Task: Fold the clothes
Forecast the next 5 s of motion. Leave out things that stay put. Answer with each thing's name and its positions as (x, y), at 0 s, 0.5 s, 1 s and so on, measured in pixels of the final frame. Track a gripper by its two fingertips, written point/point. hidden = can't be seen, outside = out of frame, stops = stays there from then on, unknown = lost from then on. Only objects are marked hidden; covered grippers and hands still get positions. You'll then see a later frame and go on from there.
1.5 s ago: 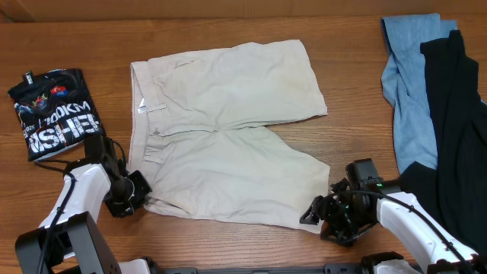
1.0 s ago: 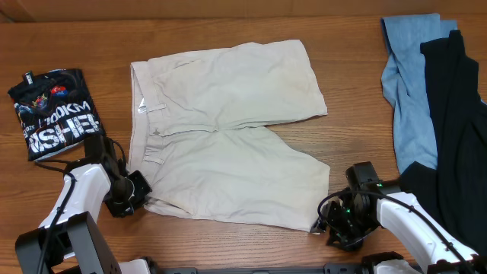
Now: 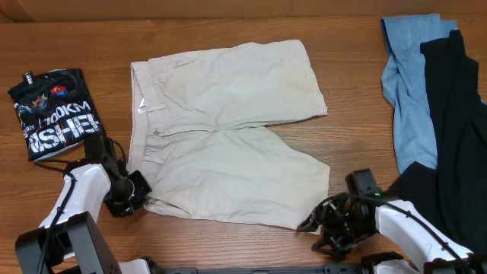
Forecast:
beige shorts: (227, 137) (227, 137) (227, 137) (227, 137) (227, 138) (226, 137) (225, 131) (226, 127) (227, 131) (224, 128) (219, 127)
robot's left gripper: (144, 204)/(145, 203) (144, 204)/(145, 203) (144, 204)/(145, 203) (144, 204)/(145, 203) (144, 204)/(145, 203) (145, 210)/(145, 209) (140, 205)/(140, 205) (137, 201)/(137, 201) (122, 181)/(123, 180) (119, 155)/(119, 154) (119, 137)/(120, 136)
robot's right gripper: (297, 232)/(313, 248) (293, 220)/(305, 236) (307, 210)/(324, 227) (313, 222)/(332, 238) (306, 222)/(320, 229) (315, 234)/(315, 234) (327, 184)/(327, 184) (340, 159)/(340, 159) (344, 127)/(345, 128) (319, 92)/(319, 92) (302, 80)/(303, 80)

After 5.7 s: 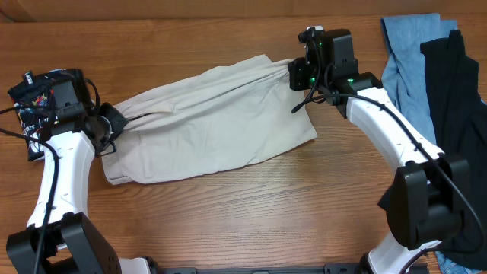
beige shorts: (213, 123) (210, 123) (210, 123) (210, 123) (209, 123) (213, 126) (218, 130) (240, 140) stops
robot's left gripper: (114, 127)/(115, 127) (93, 139)/(111, 119) (124, 131)/(124, 131) (131, 133)/(132, 132) (118, 150)/(122, 147) (118, 157)/(122, 153) (121, 159)/(124, 157) (135, 155)/(136, 154) (148, 123)/(153, 121) (195, 129)/(199, 129) (194, 109)/(203, 107)
robot's right gripper: (292, 66)/(292, 66) (280, 65)/(306, 61) (295, 90)/(311, 89) (273, 103)/(289, 98) (266, 76)/(286, 71) (269, 99)/(293, 94) (291, 114)/(291, 114) (329, 143)/(330, 143) (331, 119)/(345, 120) (308, 122)/(314, 121) (298, 114)/(308, 113)

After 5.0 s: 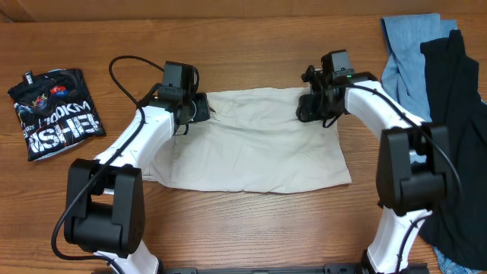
beige shorts: (242, 141) (240, 141) (237, 139) (237, 139) (237, 139) (237, 139) (237, 139) (237, 139) (236, 139) (231, 139) (231, 139)
robot's left gripper: (194, 109)/(203, 107) (192, 121)/(201, 118) (189, 121)/(197, 117) (188, 121)/(197, 117) (188, 122)/(197, 118) (188, 122)/(197, 119) (187, 123)/(196, 120) (187, 124)/(196, 120) (183, 127)/(191, 123) (170, 112)/(187, 105) (156, 122)/(162, 120)
robot's right gripper: (298, 114)/(308, 113) (300, 104)/(315, 102) (296, 116)/(313, 109) (310, 121)/(332, 118) (301, 112)/(324, 112) (293, 110)/(312, 111) (314, 92)/(315, 92) (320, 83)/(320, 83) (318, 92)/(323, 93) (336, 94)/(345, 97) (310, 94)/(323, 94)

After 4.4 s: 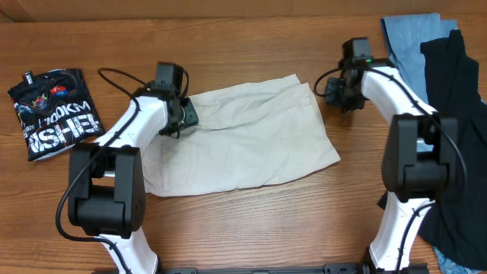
beige shorts: (231, 139) (231, 139) (230, 139) (230, 139) (229, 138) (227, 138) (225, 138) (224, 138) (224, 138) (226, 138) (218, 139)
robot's left gripper: (175, 123)/(189, 117) (160, 107)/(169, 103) (131, 131)/(138, 128) (121, 152)/(123, 151) (121, 106)/(123, 105) (141, 121)/(142, 120) (132, 125)/(135, 123) (106, 143)/(138, 124) (120, 165)/(146, 146) (133, 160)/(142, 153) (134, 162)/(134, 162)
robot's right gripper: (331, 100)/(340, 103) (313, 90)/(326, 91) (313, 99)/(325, 99) stops

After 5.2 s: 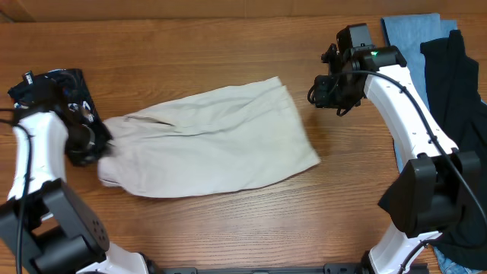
beige shorts: (209, 141) (190, 146) (191, 149) (191, 149) (191, 148) (202, 145) (220, 139) (238, 134) (246, 132) stops
robot's left gripper: (108, 152)/(108, 151) (92, 151)/(93, 151) (89, 174)/(105, 162) (85, 173)/(104, 159) (85, 175)/(105, 160) (85, 176)/(105, 160) (85, 178)/(112, 156) (108, 157)/(133, 134) (134, 151)/(158, 134) (125, 151)/(149, 134) (158, 132)/(161, 130)
robot's right gripper: (311, 102)/(324, 103) (239, 122)/(249, 118) (246, 131)/(258, 127) (260, 142)/(279, 138) (262, 143)/(284, 138) (277, 139)/(277, 138) (318, 126)/(319, 126) (331, 111)/(335, 112) (334, 97)/(342, 98) (333, 101)/(347, 102) (333, 102)/(347, 103)

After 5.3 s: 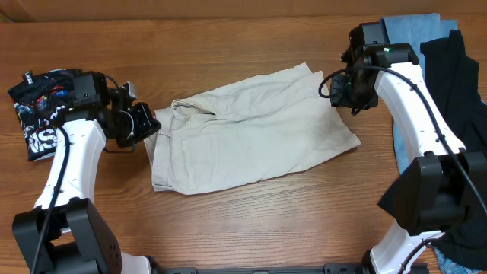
beige shorts: (247, 131) (247, 131) (247, 131) (232, 128) (226, 129) (227, 131) (230, 131) (233, 132) (233, 133) stops
robot's left gripper: (158, 126)/(159, 125) (154, 102)/(154, 102) (183, 112)/(183, 112) (162, 121)/(164, 119) (157, 129)/(167, 120) (154, 147)/(167, 136) (169, 170)/(180, 160) (174, 169)/(185, 157) (179, 176)/(192, 168) (188, 205)/(202, 199) (185, 208)/(200, 195)

